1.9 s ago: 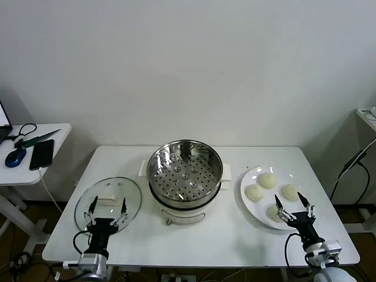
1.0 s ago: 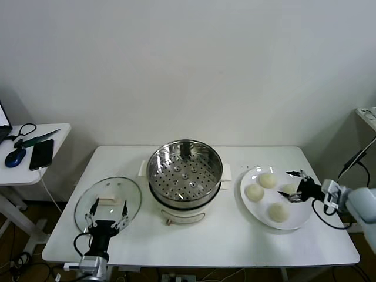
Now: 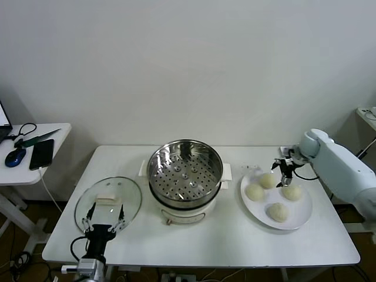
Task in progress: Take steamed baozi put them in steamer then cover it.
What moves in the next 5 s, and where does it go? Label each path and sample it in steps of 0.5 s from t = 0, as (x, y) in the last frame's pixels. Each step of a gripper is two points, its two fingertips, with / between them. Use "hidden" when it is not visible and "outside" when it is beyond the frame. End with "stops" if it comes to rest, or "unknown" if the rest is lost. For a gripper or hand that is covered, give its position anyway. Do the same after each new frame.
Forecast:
white baozi: (268, 180) (267, 180) (267, 180) (265, 172) (250, 143) (223, 143) (193, 150) (186, 157) (186, 160) stops
robot's left gripper: (95, 203)/(122, 205) (93, 205)/(120, 206) (93, 206)/(120, 207) (90, 208)/(117, 209) (92, 210)/(119, 211) (92, 212)/(119, 214) (92, 213)/(119, 215) (88, 218)/(115, 220) (88, 221)/(115, 222) (94, 220)/(120, 223) (98, 216)/(124, 219)
robot's right gripper: (272, 171)/(276, 189) (268, 173)/(273, 190) (268, 173)/(272, 188) (267, 164)/(272, 178) (241, 131)/(253, 144) (196, 131)/(214, 138) (178, 149)/(197, 151) (177, 160)/(195, 161) (177, 154)/(198, 156) (201, 136)/(219, 150) (251, 151)/(258, 171)

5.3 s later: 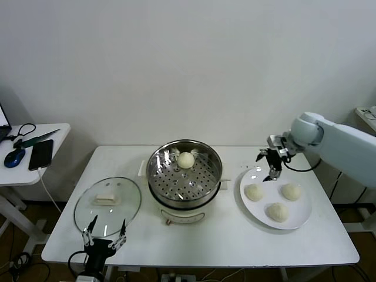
white baozi: (254, 192) (254, 192) (254, 192) (254, 190) (244, 160) (218, 138) (182, 149) (169, 167) (169, 176) stops
robot's left gripper: (97, 216)/(124, 219) (96, 218)/(123, 221) (96, 222)/(123, 226) (96, 226)/(123, 229) (99, 226)/(126, 230) (103, 227)/(130, 231) (103, 225)/(130, 229) (102, 226)/(129, 230) (101, 227)/(128, 231) (99, 226)/(126, 230) (96, 222)/(123, 225)
robot's right gripper: (260, 168)/(266, 187) (260, 181)/(263, 200) (255, 185)/(258, 203) (257, 184)/(258, 199) (250, 147)/(252, 163) (210, 128)/(212, 145) (176, 147)/(179, 164) (169, 166)/(172, 182) (169, 164)/(173, 184) (197, 146)/(202, 165) (251, 166)/(258, 187)

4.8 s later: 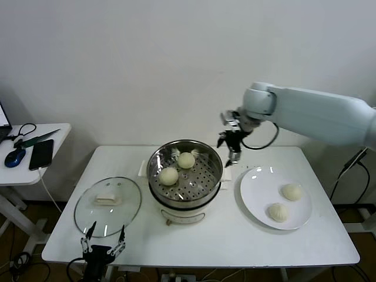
white baozi: (278, 212) (278, 212) (278, 212) (278, 212) (277, 210) (271, 184) (239, 149) (202, 161) (191, 181) (189, 190) (189, 191)
robot's left gripper: (96, 222)/(123, 225) (95, 222)/(122, 225) (93, 223)/(120, 226) (93, 225)/(121, 228) (94, 226)/(121, 229) (95, 227)/(122, 230) (95, 230)/(123, 233) (92, 230)/(120, 233) (90, 234)/(118, 236) stops
robot's right gripper: (230, 153)/(237, 173) (269, 186)/(277, 207) (280, 201)/(287, 222) (277, 203)/(284, 224) (277, 203)/(283, 220) (265, 173)/(277, 188) (226, 140)/(244, 149) (187, 161)/(206, 164) (180, 185)/(200, 185) (177, 191)/(200, 191) (184, 172)/(207, 175)

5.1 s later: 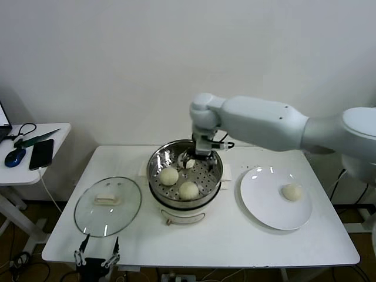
white baozi: (291, 192) (291, 192) (291, 192) (291, 192) (291, 191) (291, 190) (280, 177) (254, 146) (222, 143) (204, 159) (202, 170)
robot's left gripper: (90, 234)/(118, 236) (92, 229)/(119, 232) (89, 228)/(117, 230) (88, 227)/(116, 229) (85, 227)/(114, 229) (86, 227)/(114, 229) (88, 227)/(116, 229) (99, 225)/(127, 228) (105, 228)/(132, 233) stops
robot's right gripper: (190, 163)/(212, 168) (244, 140)/(258, 157) (286, 169)/(294, 189) (298, 182)/(304, 201) (292, 184)/(297, 203) (290, 185)/(296, 202) (288, 174)/(292, 189) (258, 135)/(261, 150) (217, 136)/(220, 153) (204, 155)/(207, 171) (203, 165)/(206, 181)

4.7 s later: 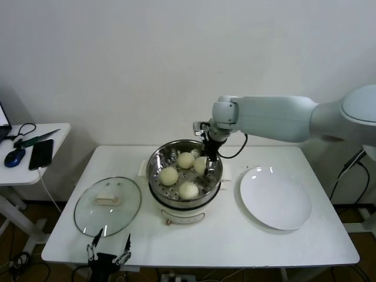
robot's left gripper: (103, 229)/(130, 233) (102, 229)/(129, 234) (101, 230)/(128, 234) (98, 229)/(125, 232) (93, 223)/(121, 226) (87, 211)/(114, 218) (87, 194)/(102, 208) (100, 190)/(106, 206) (104, 185)/(108, 199) (104, 180)/(107, 194) (104, 185)/(105, 191)
robot's right gripper: (203, 160)/(207, 176) (203, 165)/(206, 182) (202, 159)/(206, 178) (206, 140)/(209, 161) (221, 125)/(213, 144) (250, 130)/(235, 143) (273, 154)/(255, 161) (283, 170)/(264, 175) (283, 176)/(264, 182) (282, 180)/(263, 186) (279, 183)/(260, 190)

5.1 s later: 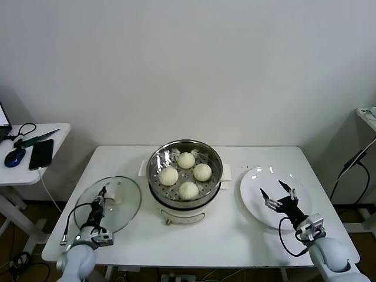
glass lid with cream handle: (107, 206) (103, 206) (89, 202) (116, 187) (144, 172) (162, 167) (173, 168) (185, 170) stops
robot's left gripper: (104, 187)/(105, 191) (101, 186)/(102, 188) (85, 181)/(86, 183) (88, 160)/(89, 162) (135, 144)/(136, 145) (169, 142)/(170, 143) (183, 145)/(184, 146) (184, 147)/(184, 149) (183, 148)/(183, 150) stops
robot's right gripper: (279, 183)/(260, 191) (280, 183)/(261, 191) (283, 181)/(264, 188) (283, 179)/(264, 186) (285, 177)/(266, 185) (289, 179)/(270, 187) (291, 179)/(272, 187) (290, 179)/(271, 187) stops

